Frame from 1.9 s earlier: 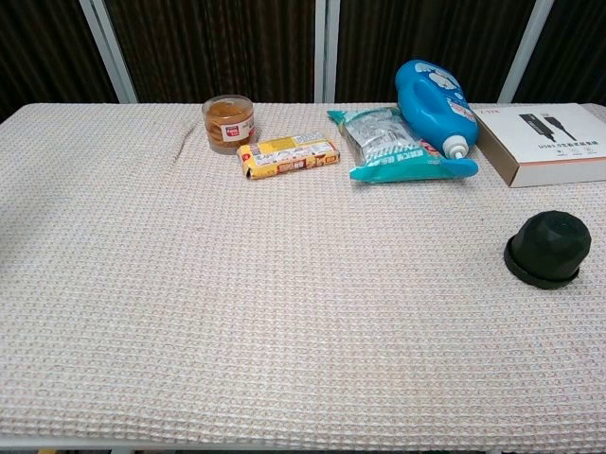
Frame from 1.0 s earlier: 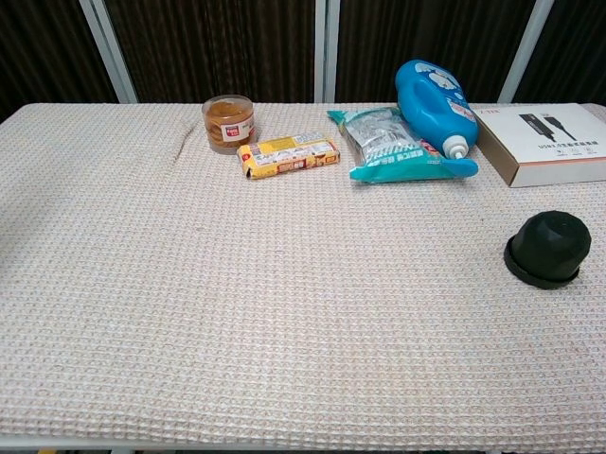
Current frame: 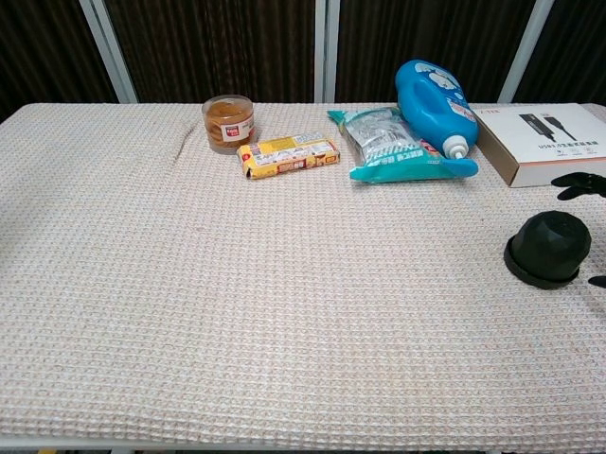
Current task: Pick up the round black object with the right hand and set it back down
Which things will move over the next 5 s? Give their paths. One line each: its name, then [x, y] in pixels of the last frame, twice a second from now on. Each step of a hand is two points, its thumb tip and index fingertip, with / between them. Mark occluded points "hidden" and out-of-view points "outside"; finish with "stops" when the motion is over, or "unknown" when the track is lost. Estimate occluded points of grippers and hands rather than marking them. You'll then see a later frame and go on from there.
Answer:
black dice cup cover: [551, 246] [551, 246] [551, 246] [551, 244] [556, 226] [572, 117] hidden [546, 34] hidden [600, 80] [510, 107]
round black dice tray: [541, 261] [541, 261] [541, 261] [541, 260] [546, 241] [562, 135] [576, 31] [554, 34] hidden [592, 102] [502, 129]
right robot hand: [589, 281]/[552, 183] [572, 287]/[534, 192] [558, 289]/[521, 197] [552, 286]/[518, 194] [556, 267]/[525, 182] [573, 161]/[541, 80] outside [549, 87]/[516, 3] outside outside [514, 154]/[482, 73]

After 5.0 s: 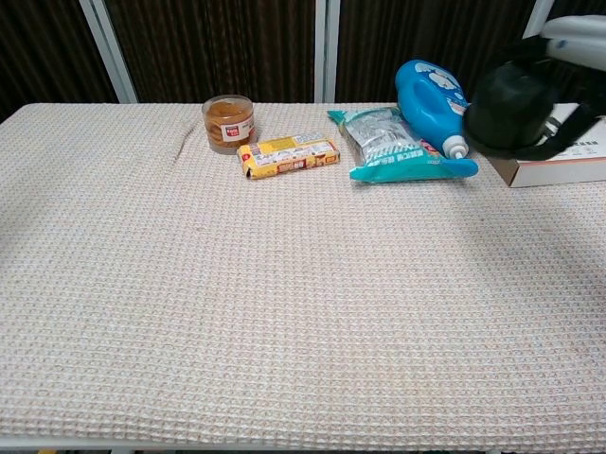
black dice cup cover: [510, 107] [469, 102] [460, 123] [560, 103] [478, 116] [455, 141] [470, 146] [587, 172] [512, 205] [485, 227] [487, 233]
round black dice tray: [502, 129] [461, 125] [454, 146] [552, 125] [471, 138] [448, 163] [461, 168] [579, 190] [505, 221] [479, 242] [481, 249]
right robot hand: [514, 154]/[482, 73] [472, 148]/[444, 68] [464, 168]/[439, 89] [564, 149]/[536, 71] [480, 162]/[455, 83] [458, 188]/[431, 111] [472, 193]/[443, 114] [595, 215]/[560, 152] [518, 244]/[485, 184] [494, 264]/[454, 192] [500, 260]/[457, 180]

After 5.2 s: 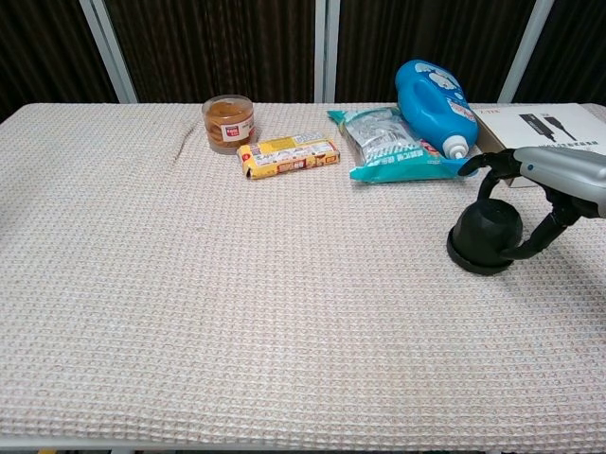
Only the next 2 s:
black dice cup cover: [487, 233] [484, 200] [567, 166] [580, 214] [561, 229]
right robot hand: [501, 253]/[460, 173] [499, 220]/[470, 160] [585, 185]/[561, 130] [598, 231]/[573, 179] outside

